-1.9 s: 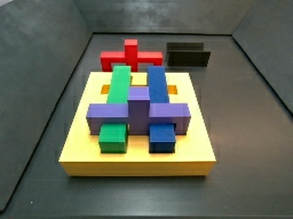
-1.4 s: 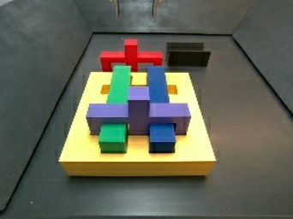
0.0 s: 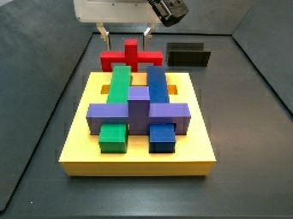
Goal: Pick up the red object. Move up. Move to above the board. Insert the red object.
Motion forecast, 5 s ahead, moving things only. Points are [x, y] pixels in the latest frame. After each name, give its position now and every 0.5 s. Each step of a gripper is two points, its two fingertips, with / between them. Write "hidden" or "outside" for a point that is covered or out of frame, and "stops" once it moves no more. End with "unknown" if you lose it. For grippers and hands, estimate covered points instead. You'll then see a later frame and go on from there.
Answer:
red three-pronged block: [131, 58] [131, 58] [131, 58] [131, 58] [131, 58] [127, 58] [124, 58] [125, 55] [125, 43] [121, 11] [120, 0]
robot gripper: [109, 51]/[144, 51] [108, 52]/[143, 52] [107, 52]/[141, 52] [106, 53]/[140, 53] [106, 53]/[141, 53] [112, 52]/[135, 52] [116, 52]/[131, 52] [117, 49]/[132, 49] [116, 35]/[132, 35] [113, 1]/[130, 1] outside

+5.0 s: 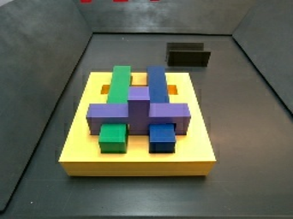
red three-pronged block: [120, 0] [127, 5] [133, 11] [140, 21] [143, 44] [146, 53] [148, 54] [143, 51] [140, 61] [139, 66] [139, 70]
robot gripper: outside outside outside outside [133, 32]/[155, 33] [137, 41]/[159, 43] [139, 42]/[161, 44] [133, 40]/[155, 42] [131, 50]/[153, 52] [130, 56]/[151, 57] [130, 60]/[151, 62]

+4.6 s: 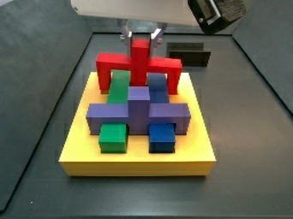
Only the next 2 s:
red three-pronged block: [139, 67] [139, 71] [139, 70] [139, 74] [139, 77]
robot gripper: [130, 57]/[151, 58] [130, 61]/[151, 63] [130, 61]/[151, 62] [129, 65]/[150, 66] [129, 68]/[150, 69]

